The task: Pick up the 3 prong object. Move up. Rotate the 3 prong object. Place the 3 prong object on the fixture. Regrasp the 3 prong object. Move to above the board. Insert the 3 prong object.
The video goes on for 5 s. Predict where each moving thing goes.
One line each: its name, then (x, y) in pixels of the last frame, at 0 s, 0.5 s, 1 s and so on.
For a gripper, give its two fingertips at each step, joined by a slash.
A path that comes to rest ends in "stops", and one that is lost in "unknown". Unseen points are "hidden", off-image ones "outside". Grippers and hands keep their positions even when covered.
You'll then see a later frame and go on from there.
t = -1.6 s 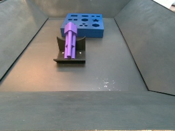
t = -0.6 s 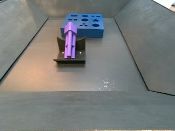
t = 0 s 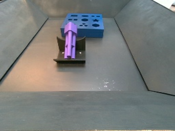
purple 3 prong object: (70, 40) (70, 40) (70, 40) (70, 40) (70, 40) (70, 40) (71, 40) (72, 35) (72, 23) (69, 8) (67, 1)
gripper: outside outside outside outside (65, 11)/(87, 9) (66, 25)/(86, 23) (66, 36)/(85, 34) (71, 38)/(79, 37) (68, 22)/(77, 21) (62, 3)/(73, 2) outside

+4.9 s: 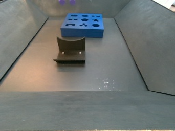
purple 3 prong object: (67, 1) hidden hidden hidden hidden hidden hidden hidden hidden (90, 0) (89, 2)

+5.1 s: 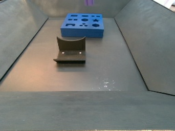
purple 3 prong object: (89, 2) (87, 4) (84, 7) (83, 9) (83, 10) (84, 9) (84, 9) (85, 9) (85, 10) stops
gripper: outside outside outside (80, 1)/(87, 1) outside outside outside outside/(89, 0) (85, 2)/(89, 4) (84, 2)/(88, 4) (85, 1)/(89, 3)

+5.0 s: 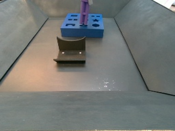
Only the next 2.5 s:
purple 3 prong object: (84, 10) (85, 11) (85, 11) (86, 11) (86, 12) (86, 14)
gripper: (85, 1)/(89, 3) (86, 2)/(90, 4) (86, 2)/(90, 5) (85, 3)/(89, 5) (87, 4)/(90, 6) (87, 7)/(90, 9)

